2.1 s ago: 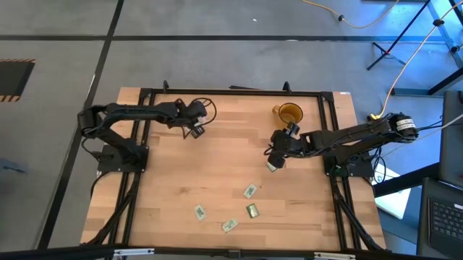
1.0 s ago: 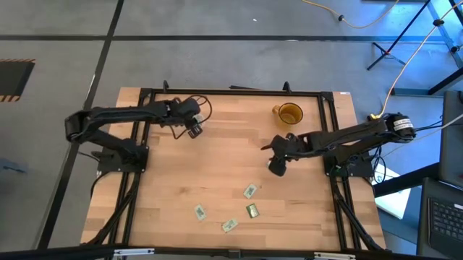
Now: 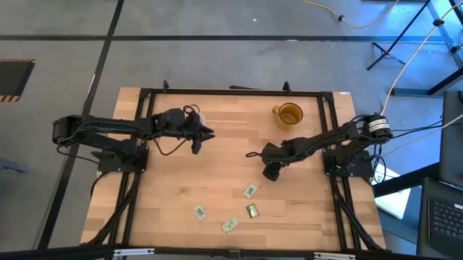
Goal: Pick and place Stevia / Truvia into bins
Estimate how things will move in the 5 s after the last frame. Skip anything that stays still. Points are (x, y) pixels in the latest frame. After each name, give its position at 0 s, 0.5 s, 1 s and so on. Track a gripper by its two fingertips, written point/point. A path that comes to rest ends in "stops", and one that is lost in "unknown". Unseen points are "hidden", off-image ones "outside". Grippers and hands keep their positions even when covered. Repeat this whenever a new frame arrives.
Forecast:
green and white sweetener packet: hidden hidden hidden hidden hidden (238, 146) (237, 143) (220, 127) (203, 118) (195, 118) hidden
robot's left gripper: (214, 132)/(215, 136) (214, 132)/(215, 136) (221, 137)/(222, 141) (232, 137)/(232, 142) (236, 141)/(236, 146) (236, 141)/(236, 144) (236, 142)/(236, 142) (224, 128)/(224, 128) (199, 118)/(199, 118) (195, 123)/(195, 123) (192, 122)/(193, 123)
robot's right gripper: (270, 167)/(273, 163) (271, 166)/(271, 165) (250, 153)/(250, 152) (238, 147)/(238, 146) (238, 145)/(238, 144) (236, 144)/(236, 143) (236, 144)/(236, 141) (254, 141)/(257, 133) (263, 144)/(266, 136) stops

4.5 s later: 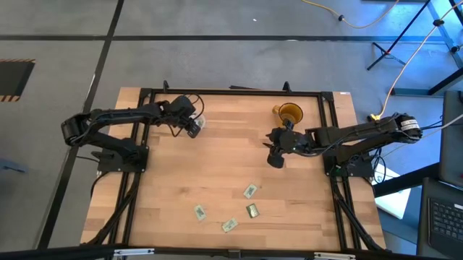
green and white sweetener packet: (250, 191) (250, 191) (250, 191) (250, 191) (250, 191) (248, 189) (243, 175) (238, 162) (235, 153) (233, 147) (230, 142)
robot's left gripper: (195, 123)/(195, 123) (192, 122)/(193, 123) (189, 114)/(190, 115) (217, 134)/(217, 136) (220, 148)/(220, 150) (220, 146)/(220, 149) (220, 146)/(220, 148) (222, 146)/(223, 149) (229, 145)/(231, 148) (230, 146)/(232, 149) (231, 144)/(231, 144)
robot's right gripper: (263, 144)/(266, 136) (263, 144)/(266, 137) (263, 146)/(266, 139) (256, 176)/(255, 168) (252, 192)/(250, 185) (252, 192)/(251, 188) (252, 189)/(252, 189) (240, 159)/(240, 159) (237, 150)/(237, 150) (235, 144)/(235, 144) (233, 144)/(233, 143)

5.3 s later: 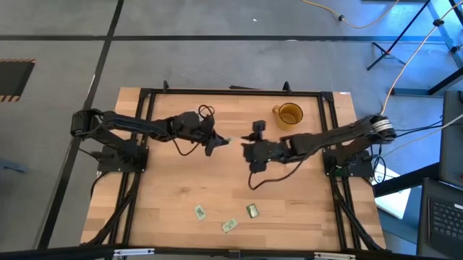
green and white sweetener packet: (227, 140) (198, 118) (196, 120) (195, 123) (195, 123) (195, 123) (195, 123) (195, 123) (195, 123) (195, 123) hidden
green and white sweetener packet: (200, 212) (200, 212) (200, 212) (200, 212) (200, 212) (200, 212) (200, 213) (200, 213) (202, 211) (209, 184) (202, 139)
robot's left gripper: (229, 142)/(229, 142) (199, 124)/(199, 124) (195, 127)/(195, 127) (191, 122)/(194, 123) (192, 107)/(195, 109) (210, 160)/(209, 165) (207, 205)/(205, 210) (199, 206)/(197, 211) (199, 206)/(198, 207) (207, 182)/(207, 182) (197, 125)/(197, 125)
robot's right gripper: (241, 143)/(241, 138) (267, 143)/(269, 136) (267, 144)/(269, 138) stops

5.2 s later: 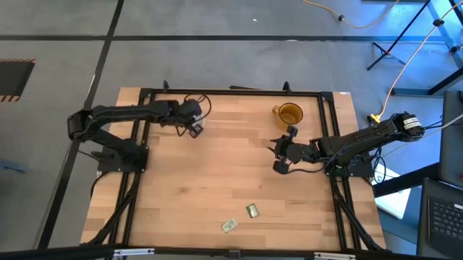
darker green sweetener packet: (252, 210) (252, 210) (252, 210) (252, 210) (252, 210) (252, 210) hidden hidden hidden (231, 155) (225, 148)
robot's left gripper: (192, 120)/(192, 120) (193, 121)/(193, 121) (191, 120)/(192, 121) (203, 115)/(205, 119) (227, 150)/(226, 155) (223, 174)/(222, 179) (223, 172)/(222, 178) (222, 173)/(222, 178) (223, 164)/(224, 168) (224, 152)/(226, 157) (225, 146)/(227, 151)
robot's right gripper: (268, 148)/(270, 141) (267, 149)/(270, 142) (267, 149)/(270, 142) (267, 149)/(269, 142) (264, 160)/(264, 153) (256, 192)/(254, 185) (251, 212)/(248, 205) (253, 207)/(252, 205) (244, 181)/(244, 181) (235, 151)/(235, 150) (227, 148)/(227, 147)

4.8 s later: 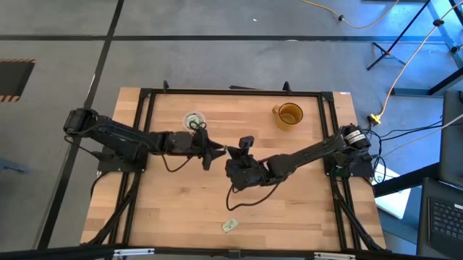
darker green sweetener packet: (226, 149) (225, 147) (219, 141) (197, 119) hidden hidden (194, 122) stops
robot's left gripper: (224, 147)/(226, 152) (226, 148)/(227, 150) (222, 145)/(222, 145) (196, 125)/(196, 125) (194, 123)/(194, 123) (194, 115)/(197, 118) (217, 164)/(216, 168) (230, 205)/(228, 211) (235, 214)/(232, 221) (233, 216)/(231, 222) (232, 215)/(232, 216)
robot's right gripper: (229, 148)/(229, 148) (227, 148)/(227, 147) (240, 145)/(242, 140) (269, 145)/(272, 140) stops

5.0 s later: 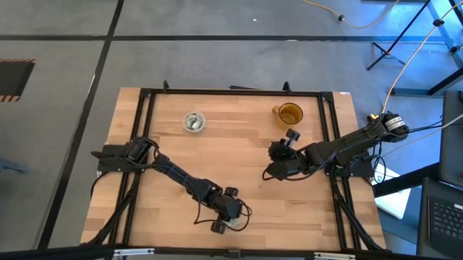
robot's left gripper: (232, 215)/(232, 216) (231, 208)/(229, 211) (220, 185)/(220, 188) (221, 179)/(221, 183) (219, 185)/(219, 189) (218, 185)/(218, 189) (217, 186)/(217, 187) (205, 145)/(206, 145) (200, 123)/(200, 124) (199, 119)/(199, 119) (196, 119)/(198, 121)

